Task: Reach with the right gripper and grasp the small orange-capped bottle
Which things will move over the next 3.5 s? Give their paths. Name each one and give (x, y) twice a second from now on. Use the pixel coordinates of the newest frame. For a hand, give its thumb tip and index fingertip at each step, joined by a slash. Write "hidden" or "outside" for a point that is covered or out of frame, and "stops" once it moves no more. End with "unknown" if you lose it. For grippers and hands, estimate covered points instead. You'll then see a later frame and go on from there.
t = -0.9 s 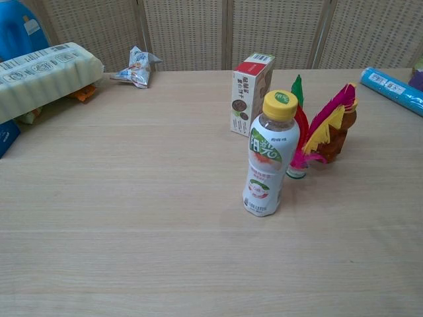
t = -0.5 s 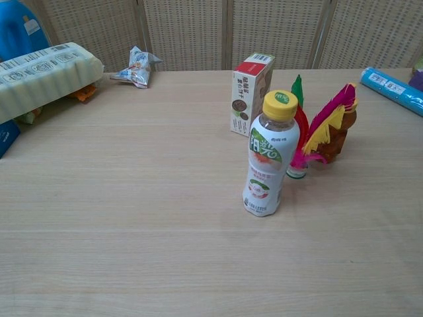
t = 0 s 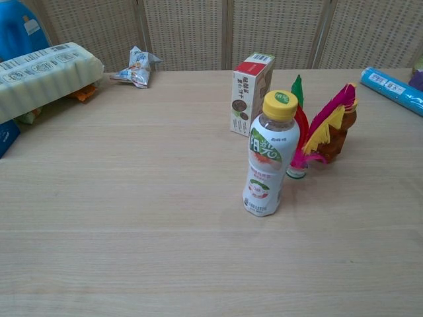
amber honey bottle with orange-yellow cap: (336, 128) (336, 128) (336, 128) (336, 128) (334, 128) (333, 127) (343, 135) (359, 108)
five-fingered robot hand: outside (406, 142)/(410, 86) (369, 151)/(369, 100) (350, 145)/(349, 99) (332, 142)/(332, 100) (320, 139)/(322, 100) (327, 130)/(333, 105) (337, 98)/(344, 84)

